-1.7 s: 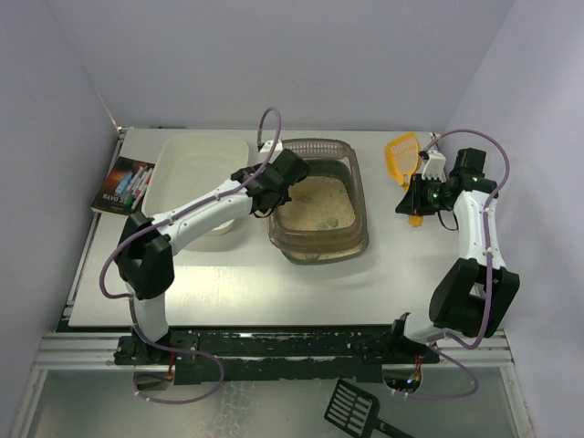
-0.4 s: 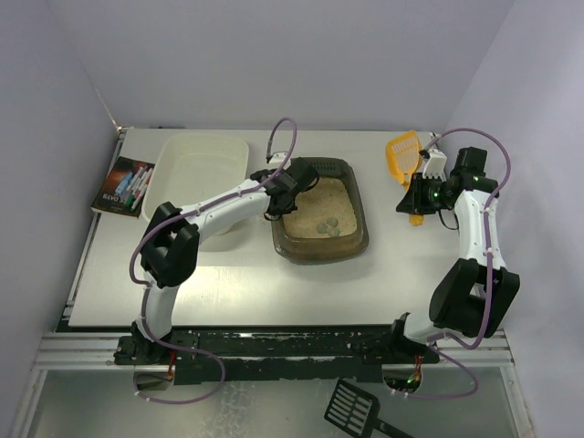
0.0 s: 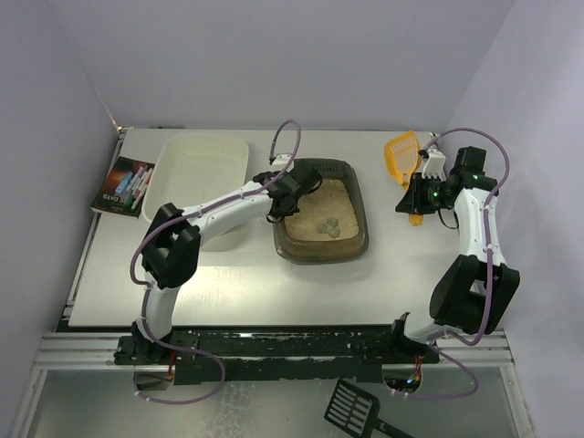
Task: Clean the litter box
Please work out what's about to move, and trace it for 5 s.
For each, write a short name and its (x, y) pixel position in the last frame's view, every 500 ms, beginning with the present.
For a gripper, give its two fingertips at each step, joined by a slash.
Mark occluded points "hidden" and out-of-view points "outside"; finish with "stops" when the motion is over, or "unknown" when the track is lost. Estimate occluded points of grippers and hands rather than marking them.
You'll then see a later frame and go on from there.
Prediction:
orange litter scoop: (405, 172) (405, 172) (405, 172) (405, 172) (405, 172) (406, 172) (407, 167) (387, 163) (382, 162) (386, 163) (388, 163)
left gripper: (275, 215)/(280, 216) (277, 221)/(282, 222) (276, 220)/(282, 221) (275, 219)/(281, 219) (275, 221)/(281, 222) (275, 224)/(283, 225) (276, 219)/(287, 221) (254, 183)/(271, 180) (241, 183)/(260, 180) (266, 176)/(284, 174) (273, 181)/(290, 181)
right gripper: (396, 210)/(401, 205) (396, 210)/(401, 205) (396, 210)/(401, 205) (396, 210)/(401, 205) (396, 210)/(402, 205) (397, 210)/(402, 205) (398, 207)/(403, 203) (384, 204)/(390, 200) stops

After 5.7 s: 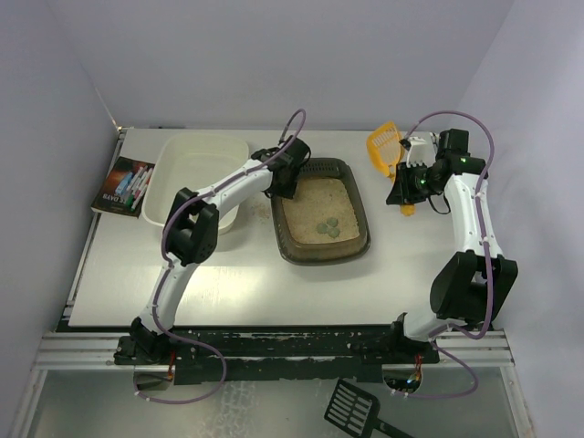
translucent brown litter box rim: (320, 210) (320, 210) (320, 208) (321, 210) (310, 221) (302, 227) (299, 229) stops
left gripper: (273, 195)/(289, 198) (271, 200)/(282, 202) (273, 198)/(281, 199) (282, 194)/(288, 195) (292, 194)/(299, 194) (294, 192)/(300, 194) (292, 192)/(298, 195) (287, 193)/(293, 196) (273, 187)/(283, 190) (260, 186)/(274, 190) (257, 195)/(271, 199)

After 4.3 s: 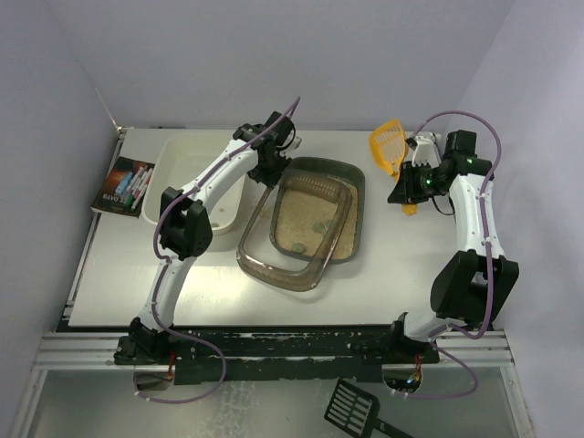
translucent brown litter box rim: (296, 231) (296, 231) (296, 231) (293, 230) (297, 222) (318, 195) (324, 179) (320, 178) (315, 189) (316, 199) (308, 215)
left gripper: (261, 183)/(276, 186) (257, 193)/(272, 198) (256, 198)/(269, 203) (259, 202)/(265, 205) (263, 193)/(268, 196) (273, 177)/(280, 178) (278, 167)/(284, 168) (275, 164)/(281, 165) (270, 173)/(277, 174) (272, 182)/(279, 183) (274, 180)/(295, 179)

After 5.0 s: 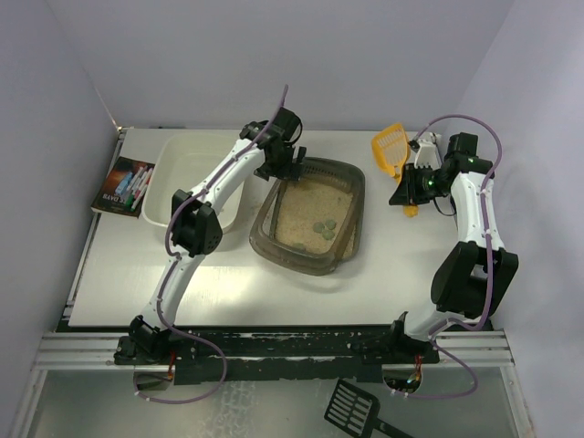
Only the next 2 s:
orange litter scoop: (395, 163) (394, 163) (352, 170) (328, 190) (317, 203)
left gripper: (274, 180)/(297, 179) (270, 158)/(288, 159) (205, 132)/(221, 128) (183, 150)/(199, 144) (174, 160)/(189, 151)
right gripper: (390, 203)/(395, 199) (388, 203)/(393, 199) (353, 211)/(358, 205) (326, 217)/(332, 210) (324, 212)/(331, 195)

